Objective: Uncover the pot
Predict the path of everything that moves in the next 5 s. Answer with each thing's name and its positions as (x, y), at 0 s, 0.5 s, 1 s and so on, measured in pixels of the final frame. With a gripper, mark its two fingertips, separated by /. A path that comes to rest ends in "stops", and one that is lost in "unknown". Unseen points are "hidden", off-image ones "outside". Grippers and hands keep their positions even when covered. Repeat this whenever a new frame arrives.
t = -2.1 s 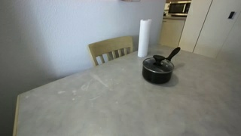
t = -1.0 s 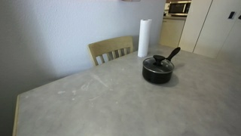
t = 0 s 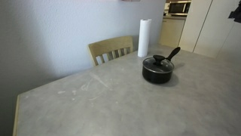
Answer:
gripper: (233, 17)/(238, 21) (207, 16)/(216, 19) (205, 19)/(215, 23) (199, 30)/(209, 37) (190, 37)/(196, 45) (194, 41)/(194, 48) (181, 47)/(176, 53) (170, 50)/(164, 56) (169, 51)/(163, 57) (166, 54)/(160, 60) (159, 57)/(153, 63)

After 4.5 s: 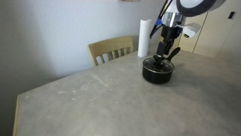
glass lid with black knob: (158, 64) (158, 64) (159, 63) (160, 62) (161, 58) (162, 54) (163, 51) (158, 59) (139, 75) (129, 91) (125, 94)
gripper: (166, 55)/(160, 61) (158, 57)/(152, 63) (156, 58)/(153, 61) (158, 56)/(156, 58) (159, 52)/(156, 54) (158, 45)/(155, 48) (161, 44)/(158, 46) (155, 50)/(152, 53) (139, 64)/(134, 67) (127, 83)/(121, 86) (124, 84)/(118, 87)

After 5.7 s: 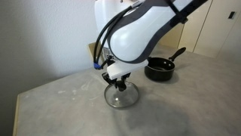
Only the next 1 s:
gripper: (122, 84)/(116, 87) (125, 80)/(111, 86) (123, 69)/(106, 76)

